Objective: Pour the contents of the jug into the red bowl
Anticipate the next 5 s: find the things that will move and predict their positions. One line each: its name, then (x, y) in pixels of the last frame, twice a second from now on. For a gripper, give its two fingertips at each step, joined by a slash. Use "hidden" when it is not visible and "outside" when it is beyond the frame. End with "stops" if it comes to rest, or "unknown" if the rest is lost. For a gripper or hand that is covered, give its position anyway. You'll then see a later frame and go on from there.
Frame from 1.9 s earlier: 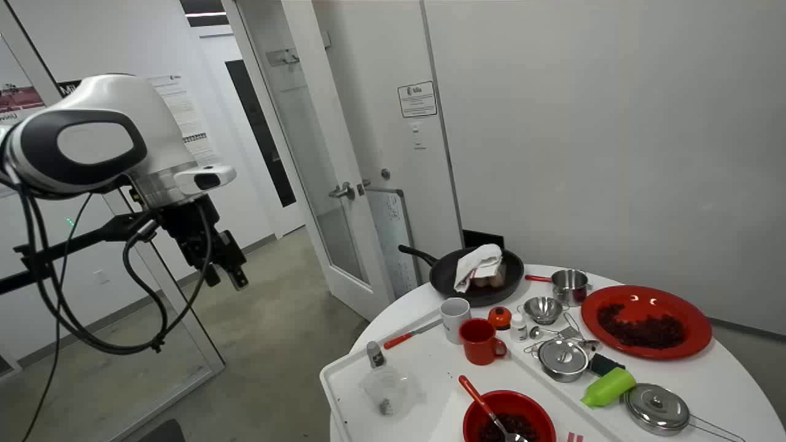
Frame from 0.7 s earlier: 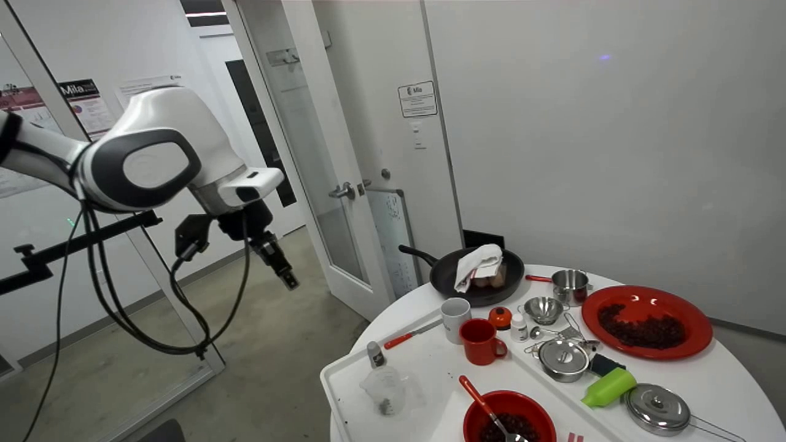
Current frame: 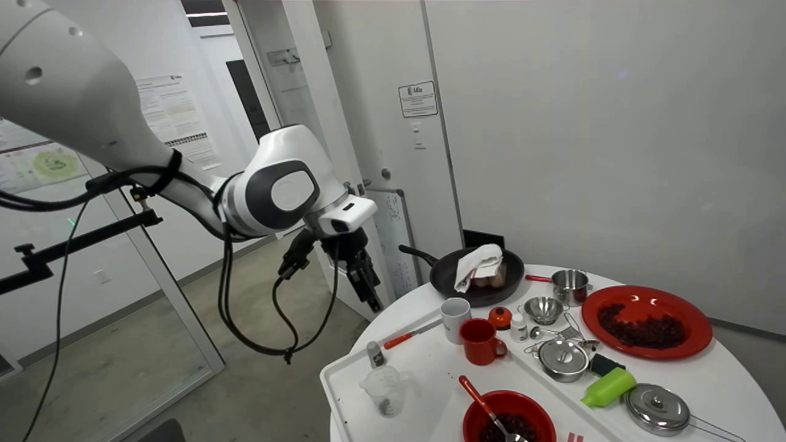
clear plastic measuring jug: (388, 390) (388, 390) (388, 390) (388, 390) (388, 390) (388, 390) (388, 390) (388, 390) (387, 390) (387, 385) (389, 372)
gripper: (380, 311)/(377, 287) (379, 329)/(377, 305) (394, 349)/(383, 322) (394, 368)/(382, 336) (388, 375)/(383, 344) (395, 384)/(389, 356) (408, 388)/(400, 362) (414, 396)/(407, 369) (414, 397)/(409, 378) (411, 388)/(409, 380) (413, 378)/(411, 370)

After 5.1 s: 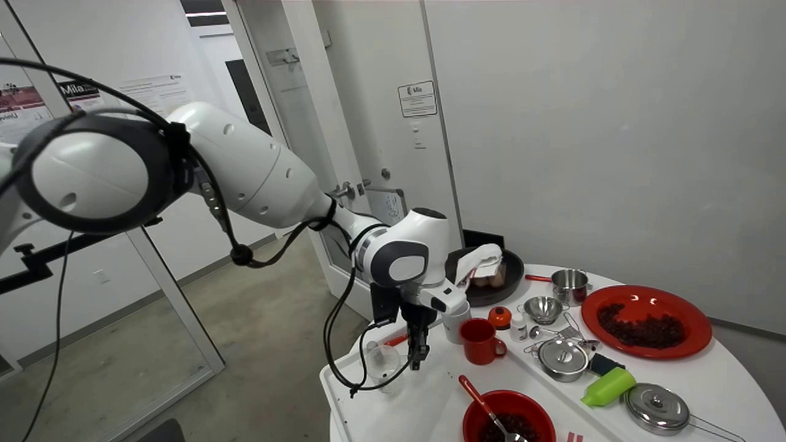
clear plastic measuring jug: (389, 368) (416, 361) (442, 354) (469, 348) (504, 364) (522, 364) (523, 360) (517, 362) (521, 346) (525, 337) (528, 332)
gripper: (414, 371)/(412, 363) (431, 347)/(428, 340) (468, 329)/(464, 324) (500, 330)/(497, 324) (523, 340)/(523, 334) (526, 326)/(529, 323) (503, 315)/(510, 313) (493, 321)/(501, 319) (495, 304)/(503, 302) (493, 295)/(502, 294) (493, 292)/(502, 292)

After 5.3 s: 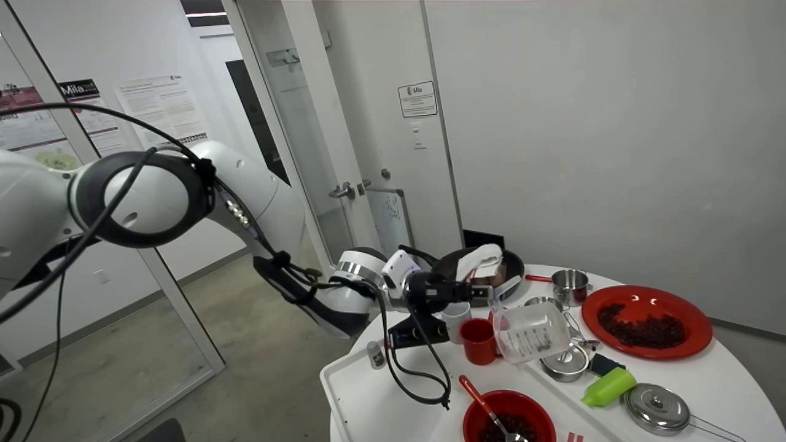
clear plastic measuring jug: (529, 329) (506, 330) (482, 330) (456, 323) (431, 328) (399, 346) (368, 377) (352, 396) (356, 406) (375, 402) (385, 396)
gripper: (494, 291)/(503, 291) (499, 317)/(505, 317) (487, 311)/(489, 311) (461, 290)/(459, 290) (444, 297)/(439, 295) (424, 326)/(418, 322) (405, 369)/(399, 364) (376, 384)/(371, 379) (392, 399)/(387, 395) (405, 392)/(400, 387) (416, 384)/(412, 379)

